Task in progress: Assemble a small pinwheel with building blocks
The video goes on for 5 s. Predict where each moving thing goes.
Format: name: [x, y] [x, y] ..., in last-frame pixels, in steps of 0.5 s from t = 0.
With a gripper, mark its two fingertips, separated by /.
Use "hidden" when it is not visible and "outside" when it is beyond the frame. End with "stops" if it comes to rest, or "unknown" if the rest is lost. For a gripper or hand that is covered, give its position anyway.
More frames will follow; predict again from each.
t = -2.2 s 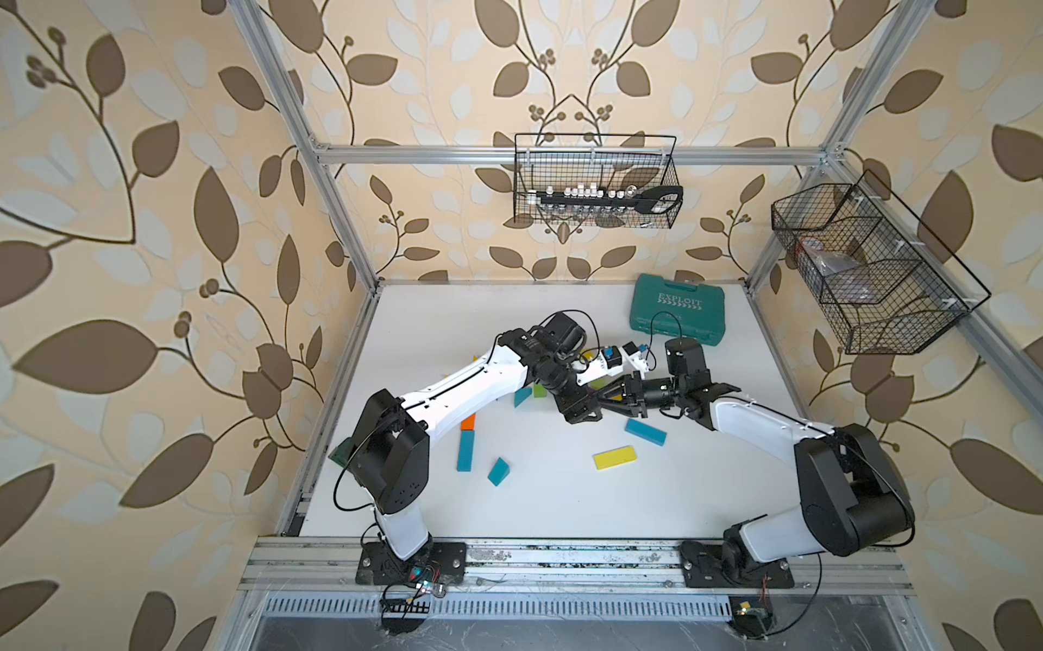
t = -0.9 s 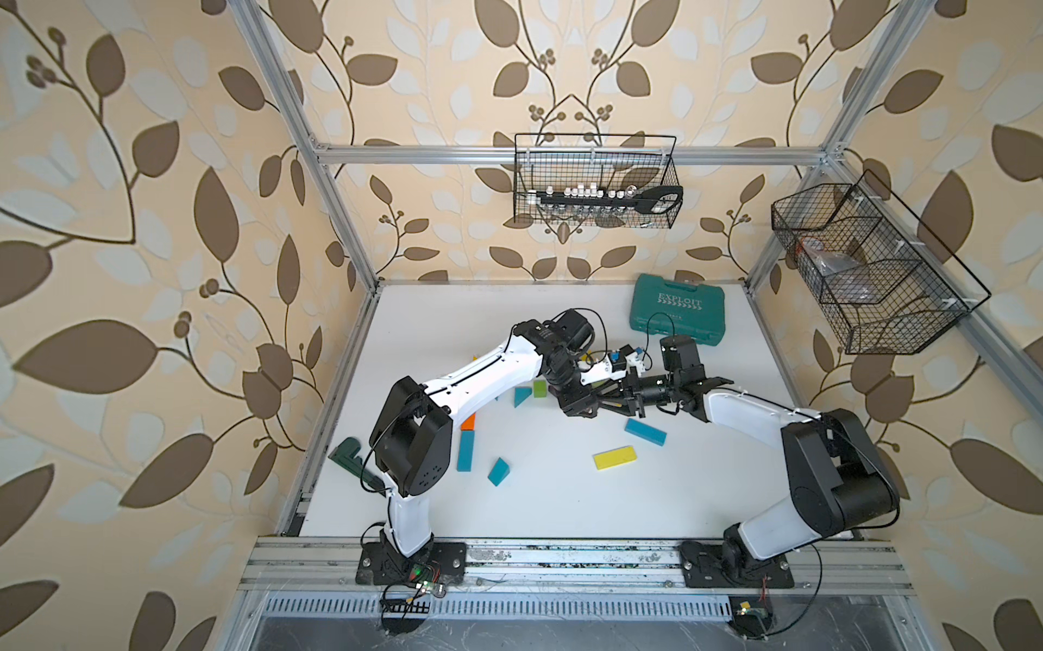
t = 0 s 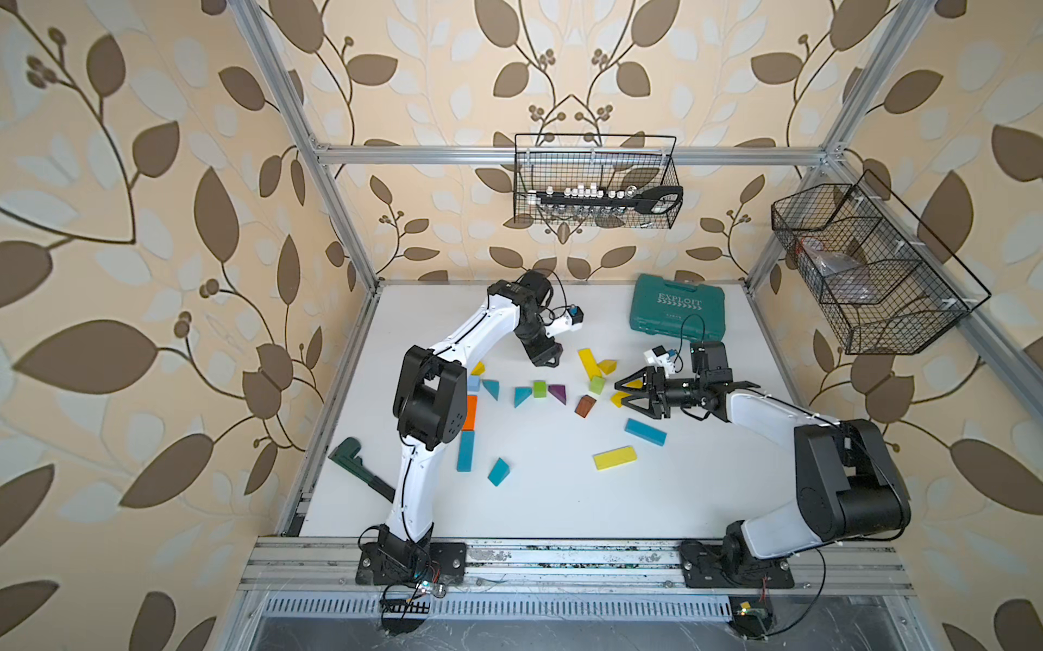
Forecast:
left gripper: [552, 366]/[559, 358] [539, 364]/[546, 358] [537, 371]/[546, 365] [536, 370]/[548, 362] [526, 363]/[536, 349] [484, 375]/[484, 345] [477, 402]/[479, 375] stops
right gripper: [614, 384]/[623, 404] [616, 386]/[622, 405] [614, 389]/[621, 407] [611, 386]/[619, 404] [589, 372]/[602, 389] [548, 354]/[550, 376] [527, 349]/[531, 370] stops

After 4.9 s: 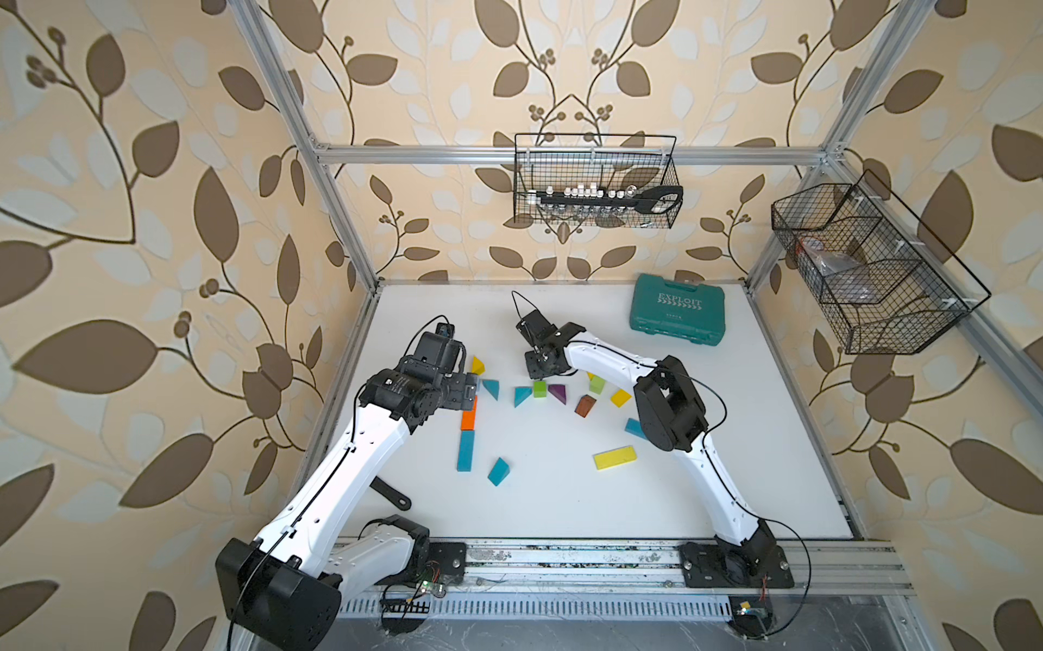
long yellow block: [588, 363] [588, 363] [588, 363] [588, 363] [587, 364] [573, 385] [556, 411] [542, 430] [541, 426] stops
left gripper: [474, 407]/[476, 379] [481, 407]/[482, 379] [520, 448]/[525, 418] [507, 435]/[512, 408] [501, 439]/[507, 413] [496, 442]/[502, 414] [490, 446]/[497, 416] stops
right gripper: [530, 358]/[535, 376] [530, 345]/[535, 366] [603, 348]/[606, 369] [586, 350]/[589, 369] [576, 357]/[592, 357] [562, 380]/[581, 378] [545, 408]/[565, 407] [531, 429]/[552, 429] [531, 425]/[551, 425] stops

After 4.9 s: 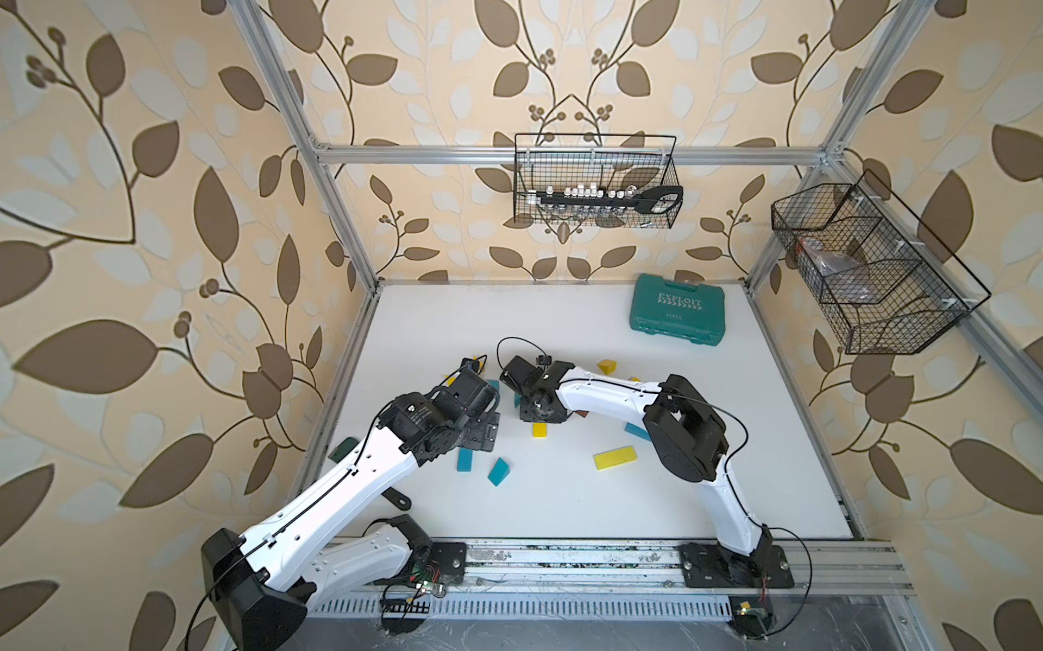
long teal block: [645, 431] [645, 431] [645, 431] [645, 439] [643, 441] [619, 422] [585, 434] [551, 456] [542, 461] stops
left gripper: [491, 449]/[497, 417] [491, 449]/[497, 417] [492, 448]/[498, 415] [490, 446]/[496, 414] [490, 446]/[497, 413] [491, 446]/[497, 413] [491, 447]/[497, 414] [491, 447]/[497, 415] [489, 448]/[494, 415] [495, 446]/[499, 412] [512, 449]/[540, 434]
right gripper: [530, 418]/[549, 418] [581, 394]/[589, 413] [618, 406]/[622, 426] [628, 426]/[643, 427] [630, 436]/[650, 433] [607, 422]/[627, 419] [574, 436]/[594, 434] [540, 459]/[561, 457] [530, 465]/[553, 464] [530, 458]/[560, 457] [599, 420]/[610, 431]

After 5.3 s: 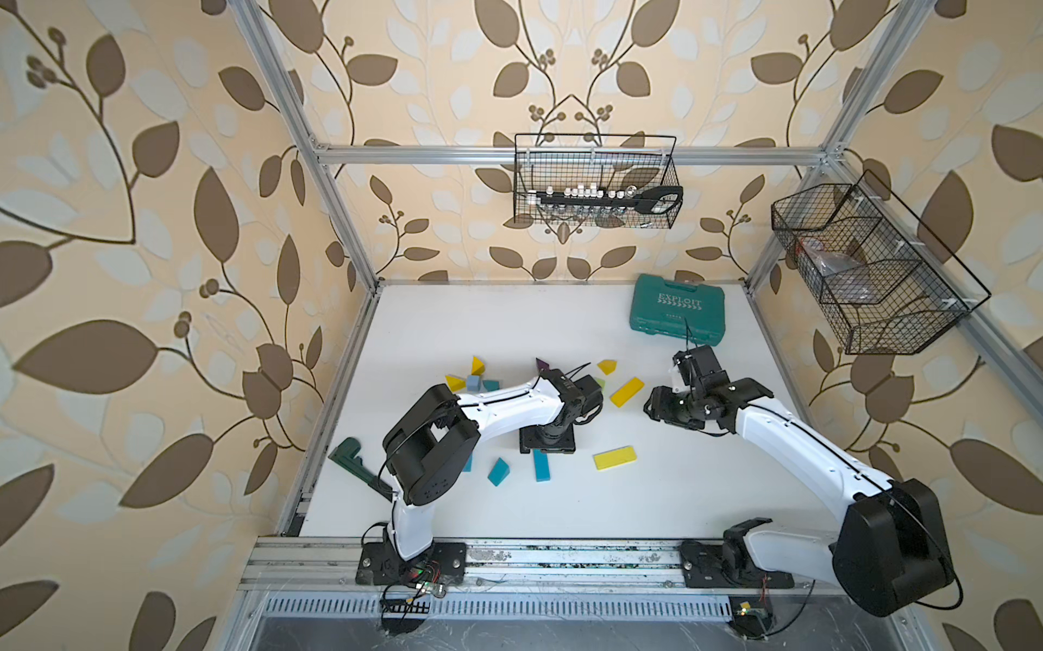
left gripper: [523, 451]/[570, 451] [528, 452]/[565, 450] [530, 456]/[551, 456] [528, 452]/[548, 452] [529, 449]/[548, 449] [531, 448]/[552, 448] [526, 448]/[557, 449] [517, 444]/[562, 446] [531, 459]/[533, 433] stops
right gripper: [652, 394]/[645, 412] [655, 398]/[647, 415] [655, 399]/[649, 417] [657, 399]/[649, 417] [657, 399]/[649, 417] [656, 401]/[649, 419] [653, 400]/[646, 418] [641, 391]/[632, 410] [593, 376]/[605, 391] [599, 374]/[609, 389] [605, 371]/[613, 387]

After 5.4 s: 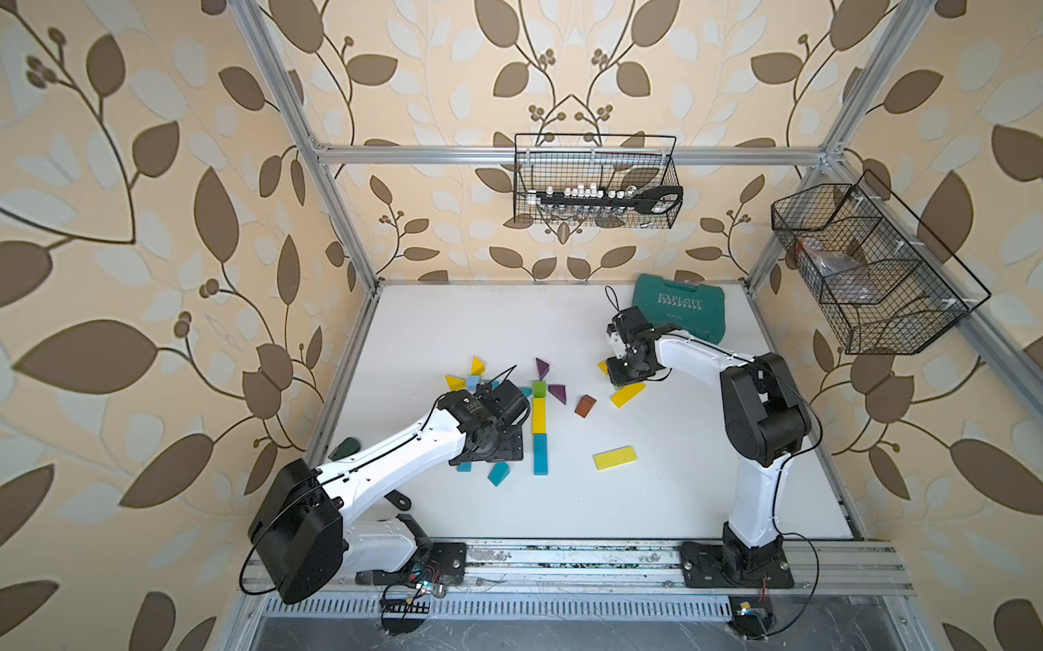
left gripper: [520, 459]/[521, 433] [521, 457]/[523, 431] [526, 448]/[528, 418] [535, 433]/[536, 405] [539, 433]/[541, 407] [548, 427]/[554, 400] [572, 417]/[590, 393] [587, 415]/[609, 401] [594, 402]/[614, 390] [601, 394]/[613, 382] [603, 393]/[612, 383]
right gripper: [610, 369]/[616, 386] [601, 373]/[606, 391] [605, 350]/[610, 371] [595, 356]/[600, 371] [595, 356]/[600, 371] [603, 355]/[609, 366] [610, 349]/[618, 358] [608, 370]/[618, 380] [607, 373]/[618, 383] [608, 372]/[619, 384] [615, 370]/[628, 386]

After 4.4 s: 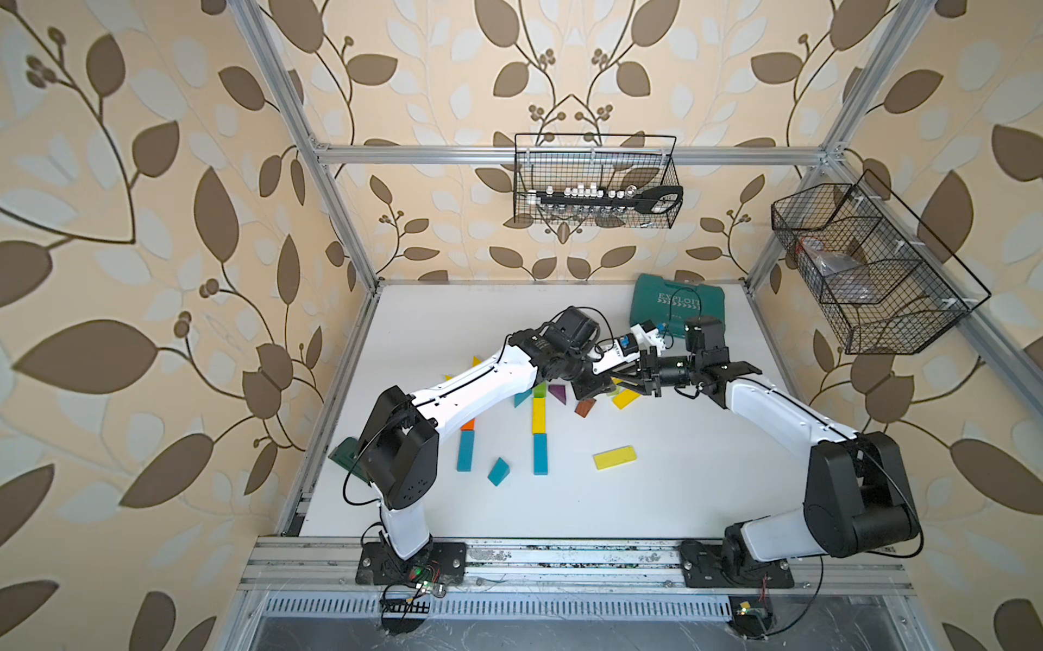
left gripper: [600, 394]/[613, 382] [605, 392]/[614, 382] [595, 397]/[605, 387] [583, 384]/[593, 373] [584, 388]/[594, 377] [585, 391]/[595, 382] [590, 399]/[600, 388] [593, 402]/[604, 391] stops
right gripper: [608, 373]/[618, 384] [610, 369]/[623, 386] [637, 374]/[650, 389] [631, 382]/[631, 399] [632, 389]/[641, 397] [634, 396]/[651, 396] [638, 383]/[647, 395] [639, 378]/[639, 396] stops

